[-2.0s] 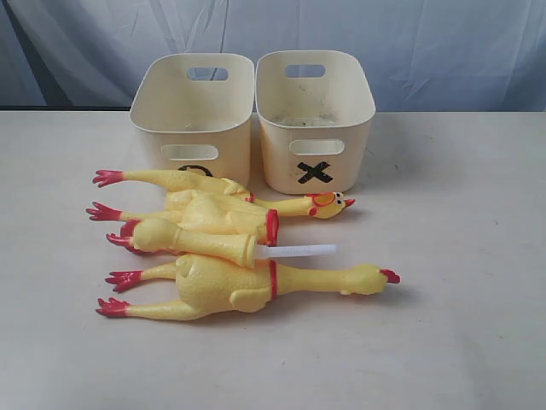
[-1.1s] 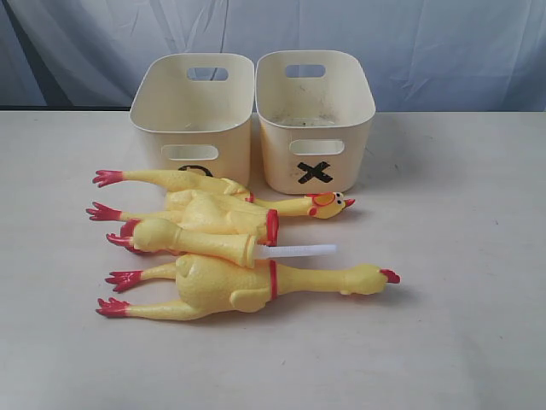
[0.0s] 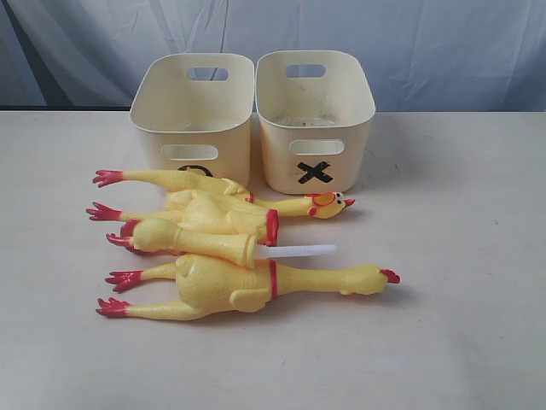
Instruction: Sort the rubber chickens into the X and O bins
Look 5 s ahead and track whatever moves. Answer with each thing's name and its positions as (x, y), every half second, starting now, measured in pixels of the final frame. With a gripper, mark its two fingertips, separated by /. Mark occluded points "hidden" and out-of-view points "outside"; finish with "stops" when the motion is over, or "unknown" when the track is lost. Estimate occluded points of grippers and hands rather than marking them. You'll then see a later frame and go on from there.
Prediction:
rubber chicken head and neck with white tube: (206, 243) (206, 243) (206, 243) (206, 243) (206, 243) (206, 243) (206, 243) (206, 243) (207, 241) (207, 238) (210, 193)
robot's right gripper: outside outside outside (442, 254)/(443, 254) (331, 226)/(331, 225) (267, 251)/(291, 198) (271, 268)/(292, 220) (277, 277)/(294, 234) (282, 268)/(290, 246) (284, 267)/(288, 257) (282, 274)/(286, 262)

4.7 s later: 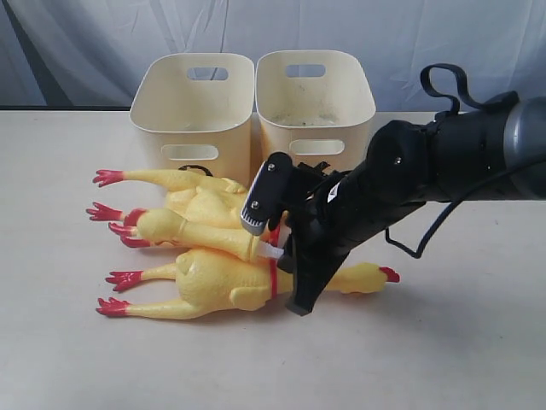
rubber chicken head and neck with white tube: (207, 237) (212, 164) (217, 91) (244, 32) (296, 16) (314, 28) (319, 37) (315, 48) (309, 60) hidden (317, 125)
robot's right gripper: (285, 268)/(289, 257) (280, 260)/(283, 249) (270, 198)/(276, 186) (282, 71)/(294, 64) (311, 69)/(323, 65) (333, 83)/(344, 77) (356, 80)/(365, 71) (327, 97)/(336, 90) (332, 94)/(341, 87) (321, 101)/(351, 77) (330, 91)/(365, 66)

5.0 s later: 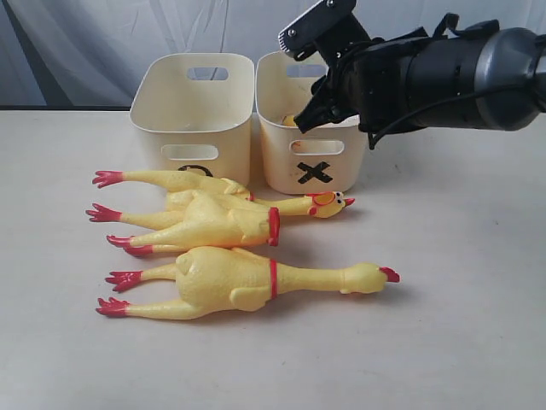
robot's right gripper: (330, 91)/(365, 66) (272, 64)/(307, 36) (238, 165)/(238, 165) (226, 217)/(226, 217) (248, 236)/(248, 236) (287, 234)/(287, 234) (307, 255)/(307, 255) (299, 233)/(299, 233) (285, 230)/(289, 231) (267, 194)/(298, 208) (255, 220)/(285, 234)

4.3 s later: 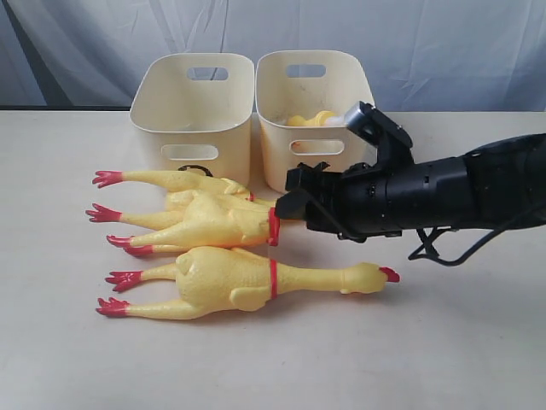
headless rubber chicken body: (207, 226) (207, 226) (207, 225) (206, 225) (206, 225) (202, 226) (200, 227) (200, 227) (197, 226) (189, 217) (203, 196)
robot's right gripper: (275, 210)/(306, 223) (262, 212)/(293, 226) (249, 216)/(278, 231) (259, 220)/(275, 227) (258, 219)/(276, 227) (248, 224)/(273, 236) (242, 225)/(267, 238) (237, 219)/(261, 231) (240, 223)/(249, 227) (222, 204)/(227, 207) (215, 162)/(219, 165)

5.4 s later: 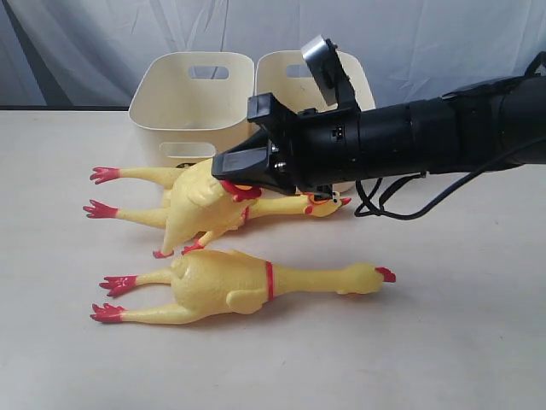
headless rubber chicken body: (202, 203) (193, 167) (183, 131) (221, 70) (283, 32) (307, 41) (297, 47) (300, 68) (304, 88) (306, 102) (306, 102)
robot's right gripper: (211, 167)/(215, 171) (204, 142)/(208, 146) (196, 89)/(200, 93) (208, 36)/(213, 41) outside (288, 18)/(293, 19) (279, 29)/(284, 30) (286, 75)/(291, 75) (262, 73)/(299, 78) (239, 52)/(277, 61) (234, 74)/(235, 73)

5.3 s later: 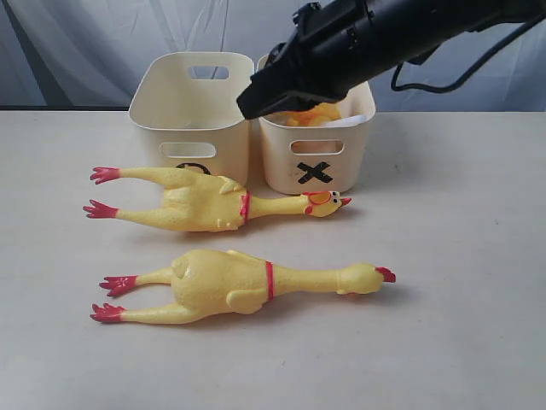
robot's left gripper: outside outside outside outside outside outside outside (40, 153)/(67, 175) (76, 106)/(106, 127) (176, 137)/(192, 149) (255, 174)/(272, 187)
robot's right gripper: (239, 107)/(240, 107) (290, 179)/(290, 179) (393, 250)/(393, 250) (531, 336)/(531, 335) outside outside outside outside stops

